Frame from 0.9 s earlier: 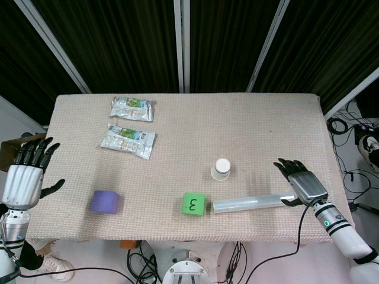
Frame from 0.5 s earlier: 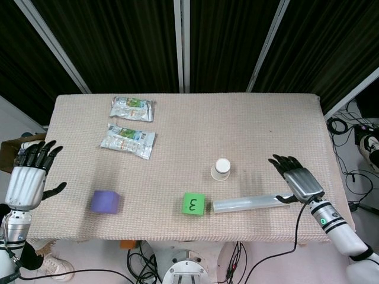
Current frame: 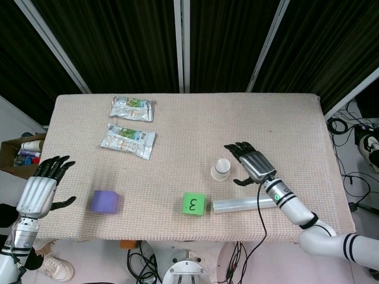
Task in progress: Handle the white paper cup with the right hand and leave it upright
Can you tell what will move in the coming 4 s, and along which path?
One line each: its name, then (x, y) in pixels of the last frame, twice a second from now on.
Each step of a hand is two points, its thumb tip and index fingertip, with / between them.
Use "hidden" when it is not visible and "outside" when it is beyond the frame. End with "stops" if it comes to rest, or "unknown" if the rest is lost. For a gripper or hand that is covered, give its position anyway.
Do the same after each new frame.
white paper cup: (221, 170) (220, 169) (223, 162) (242, 158) (246, 157) (246, 157) (239, 155) (229, 151) (222, 152)
left robot hand: (75, 198)/(75, 162) (71, 196)/(67, 161) (72, 197)/(68, 162) (71, 199)/(66, 164) (66, 201)/(60, 166) (61, 202)/(54, 167) (59, 202)/(51, 167) (61, 202)/(53, 167) (62, 202)/(55, 167)
right robot hand: (234, 180)/(225, 146) (222, 174)/(217, 156) (228, 163)/(226, 150) (246, 166)/(248, 141) (250, 165)/(247, 142) (245, 164)/(238, 147) (234, 164)/(232, 145) (225, 158)/(226, 140) (222, 161)/(226, 133)

